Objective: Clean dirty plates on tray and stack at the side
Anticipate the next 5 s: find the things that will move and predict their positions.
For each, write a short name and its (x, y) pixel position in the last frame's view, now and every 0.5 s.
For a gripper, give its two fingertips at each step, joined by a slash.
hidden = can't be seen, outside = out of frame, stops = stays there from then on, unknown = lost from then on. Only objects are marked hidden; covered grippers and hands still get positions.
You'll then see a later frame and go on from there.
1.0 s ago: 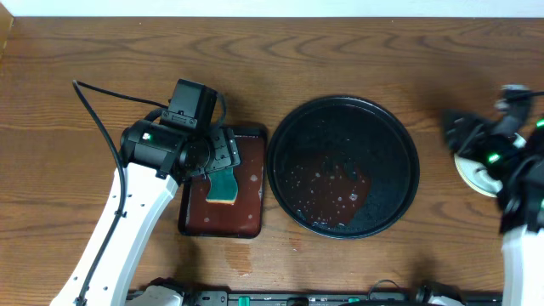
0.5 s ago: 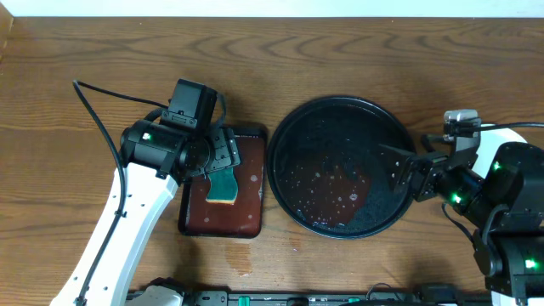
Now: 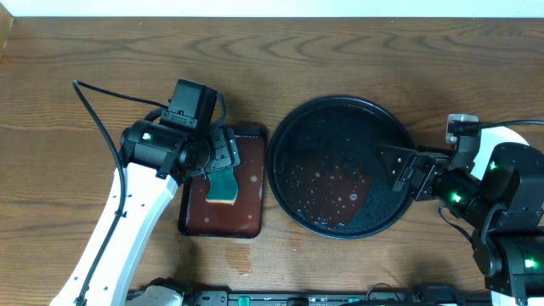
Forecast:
robot's left gripper: (195, 163)/(231, 152) (195, 163)/(232, 152) (195, 163)/(232, 152) (195, 163)/(232, 152) (195, 163)/(232, 152) (193, 154)/(229, 143) (150, 134)/(185, 126) (139, 162)/(175, 157) (145, 169)/(178, 163) (153, 178)/(185, 171) (152, 178)/(184, 171)
robot's right gripper: (379, 147)/(416, 148) (394, 155)/(439, 151) (400, 182)/(443, 184) (407, 170)/(450, 177) stops

